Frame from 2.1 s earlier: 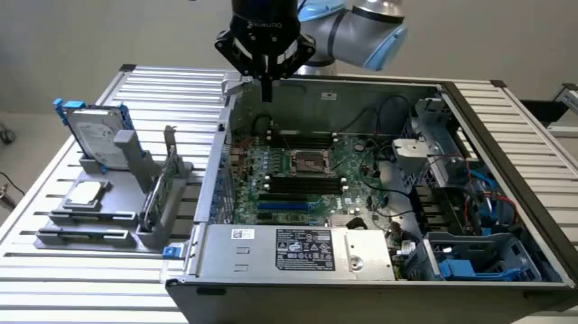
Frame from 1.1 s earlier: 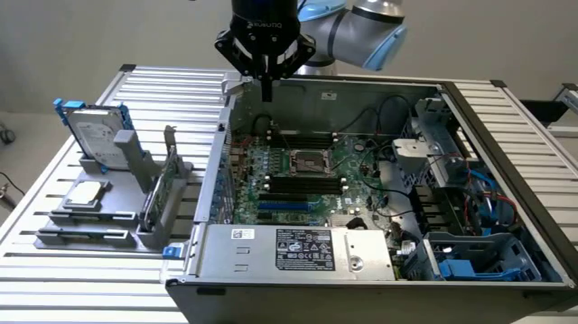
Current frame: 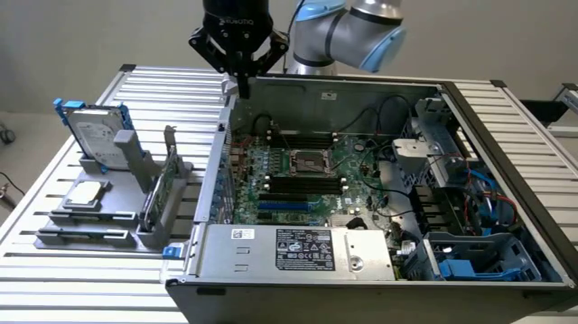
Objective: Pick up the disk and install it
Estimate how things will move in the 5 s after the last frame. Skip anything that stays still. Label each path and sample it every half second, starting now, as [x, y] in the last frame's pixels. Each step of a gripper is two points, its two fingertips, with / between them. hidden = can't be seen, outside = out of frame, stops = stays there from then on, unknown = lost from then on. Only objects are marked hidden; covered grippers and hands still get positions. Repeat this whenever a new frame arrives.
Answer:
gripper: [246, 98]/[245, 98] [231, 97]/[230, 97] [216, 96]/[215, 96] [200, 95]/[200, 95] [185, 94]/[185, 94] [171, 93]/[170, 93] [156, 91]/[156, 91] [142, 90]/[142, 90] [129, 89]/[129, 89] [116, 89]/[116, 89] [103, 88]/[103, 88]

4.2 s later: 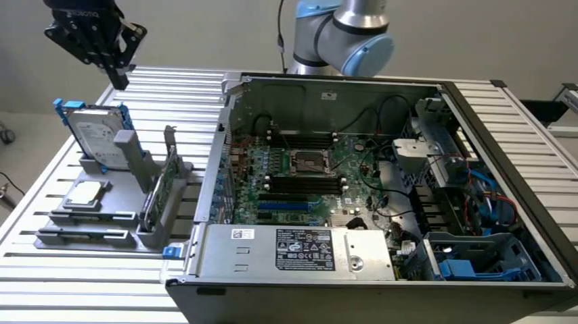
gripper: [124, 89]/[123, 89] [111, 88]/[110, 88] [98, 88]/[97, 88] [85, 87]/[84, 87] [73, 85]/[73, 85] stops

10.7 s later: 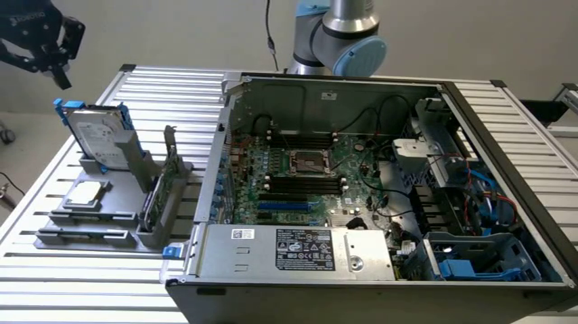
gripper: [66, 88]/[66, 88] [66, 89]/[65, 89] [65, 89]/[65, 89] [65, 89]/[65, 90] [67, 90]/[67, 90] [69, 91]/[69, 91] [69, 93]/[69, 93] [70, 95]/[70, 95] [71, 96]/[71, 96] [73, 92]/[69, 98] [76, 90]/[67, 104]

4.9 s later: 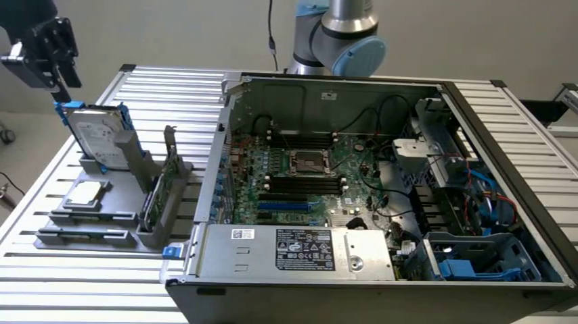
gripper: [76, 90]/[68, 102] [78, 92]/[67, 108] [80, 96]/[69, 113] [82, 100]/[72, 117] [84, 105]/[74, 121] [86, 108]/[77, 125] [89, 112]/[79, 128] stops

